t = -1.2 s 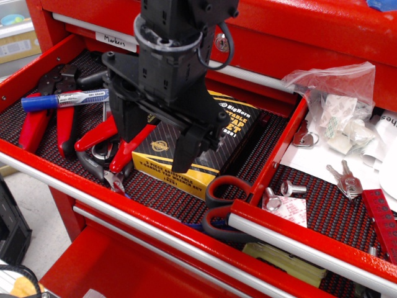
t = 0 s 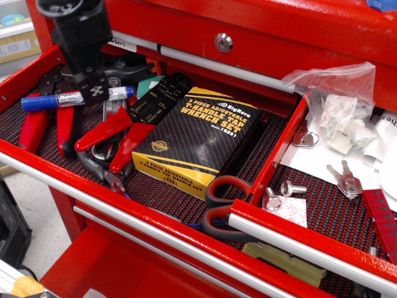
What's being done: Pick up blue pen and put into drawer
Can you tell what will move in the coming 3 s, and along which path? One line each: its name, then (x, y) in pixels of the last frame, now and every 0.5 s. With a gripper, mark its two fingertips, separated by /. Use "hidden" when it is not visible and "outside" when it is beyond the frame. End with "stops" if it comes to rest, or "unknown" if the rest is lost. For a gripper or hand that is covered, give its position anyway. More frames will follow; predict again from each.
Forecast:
blue marker: (77, 99) (77, 99) (77, 99) (79, 91) (124, 56) (215, 37) (307, 60)
black gripper: (93, 79)/(97, 103) (86, 83)/(89, 107) (81, 92)/(83, 111) (83, 93)/(85, 103) (128, 58)/(132, 67) (220, 38)/(230, 44) (302, 34)/(334, 41)

